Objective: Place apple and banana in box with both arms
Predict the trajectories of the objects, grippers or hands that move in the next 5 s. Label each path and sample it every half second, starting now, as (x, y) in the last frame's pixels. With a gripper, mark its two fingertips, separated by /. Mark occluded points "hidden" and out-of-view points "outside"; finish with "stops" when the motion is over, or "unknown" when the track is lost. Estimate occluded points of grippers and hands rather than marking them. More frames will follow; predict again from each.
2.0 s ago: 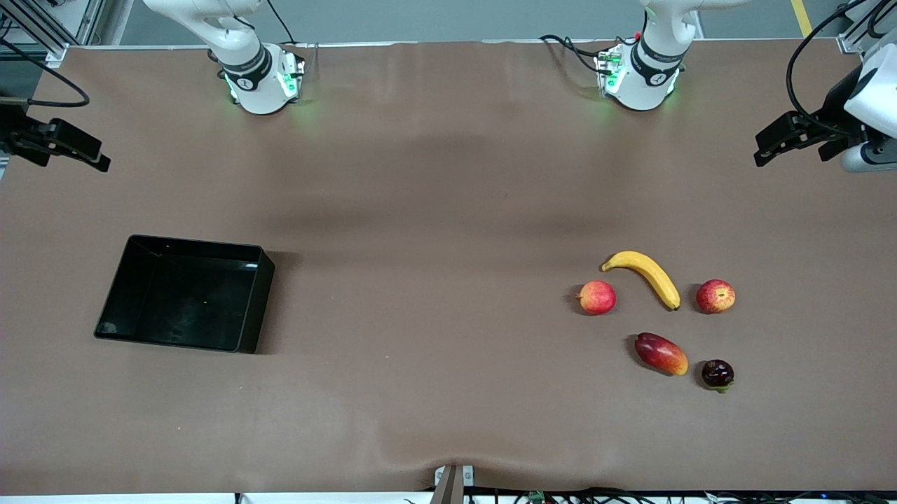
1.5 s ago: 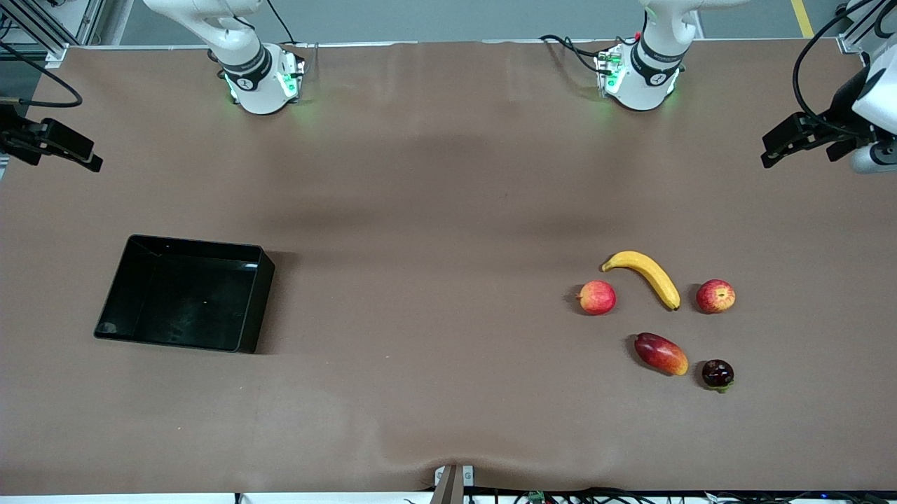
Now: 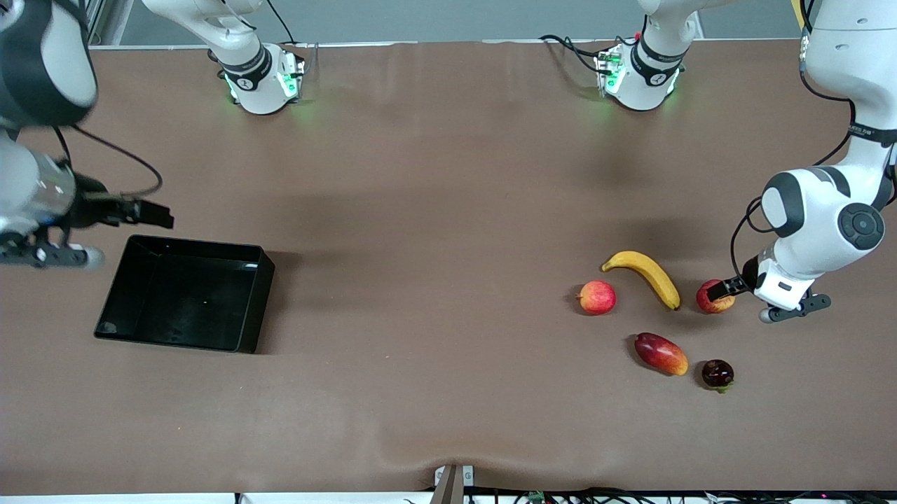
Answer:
black box: (185, 294) (185, 294) (185, 294) (185, 294) (188, 294) (248, 284) (351, 268) (436, 261) (481, 252) stops
red-yellow apple: (716, 297) (717, 298) (717, 299) (724, 292) (735, 278) (723, 272) (683, 268) (615, 254) (552, 249) (533, 249) hidden
robot's left gripper: (712, 298)/(747, 288) (706, 302)/(739, 292) (702, 303)/(728, 296) (713, 300)/(740, 293) (720, 280)/(753, 274) (710, 277)/(744, 271) (670, 276)/(703, 268) (596, 261)/(628, 249) (534, 259)/(563, 245) (498, 257)/(524, 242) (501, 259)/(525, 245)
robot's right gripper: (118, 219)/(168, 221) (118, 265)/(158, 272) (110, 272)/(144, 274) (85, 287)/(119, 291) (119, 290)/(134, 291) (160, 293)/(161, 293) (294, 283)/(295, 282) (371, 267)/(372, 267) (396, 246)/(416, 249) (304, 262)/(344, 266) (147, 254)/(186, 251)

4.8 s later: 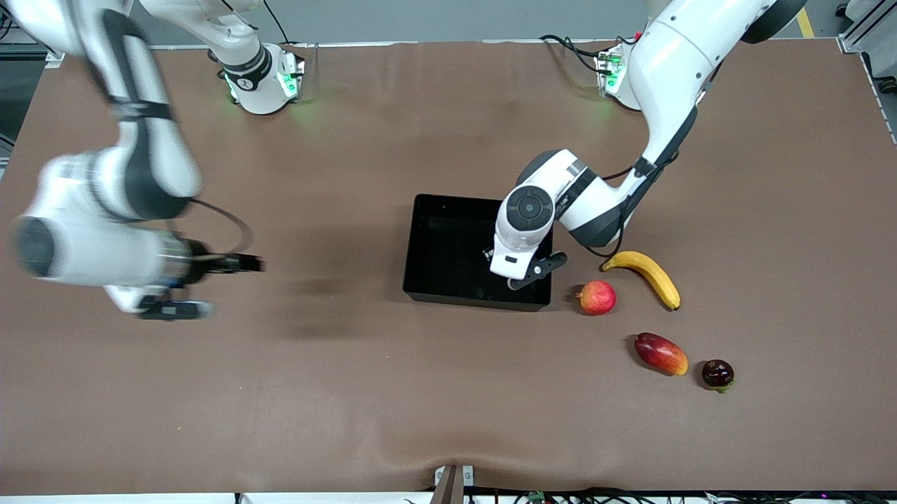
robot's left gripper: (497, 256)/(522, 242) (503, 261)/(527, 246) (516, 280)/(548, 257) (629, 289)/(670, 262) (734, 264)/(785, 246) (784, 219)/(842, 210) (771, 203)/(825, 195) (719, 250)/(759, 234) (669, 275)/(700, 256) (644, 285)/(671, 266) (652, 283)/(663, 275)
robot's right gripper: (222, 267)/(260, 266) (76, 227)/(123, 223) (58, 169)/(112, 173) (24, 155)/(81, 158) (33, 147)/(90, 147) (50, 148)/(107, 147) (73, 150)/(131, 146) (80, 159)/(136, 153) stops

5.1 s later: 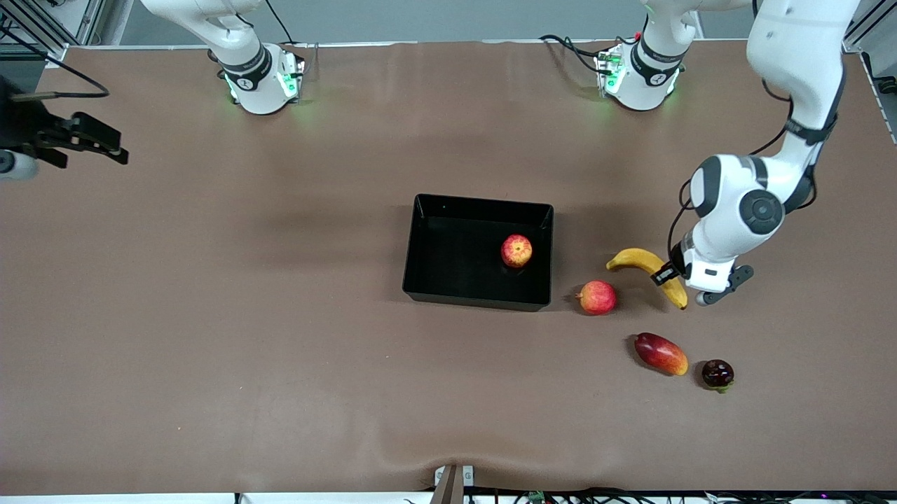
yellow banana: (653, 273) (625, 240) (519, 233) (488, 244) (468, 250) (463, 249) stops
robot's left gripper: (656, 281)/(667, 273) (628, 250)/(641, 241) (522, 242)/(536, 233) (475, 248)/(488, 241) (464, 256)/(477, 251) (461, 266)/(486, 257) (536, 303)/(578, 286) (686, 278)/(737, 262) (741, 230)/(800, 218) (766, 183)/(827, 172) (767, 178)/(828, 168)
robot's right gripper: (68, 162)/(124, 159) (50, 161)/(106, 160) (36, 156)/(91, 159) (28, 156)/(84, 160) (34, 160)/(89, 163) (37, 158)/(92, 161) stops

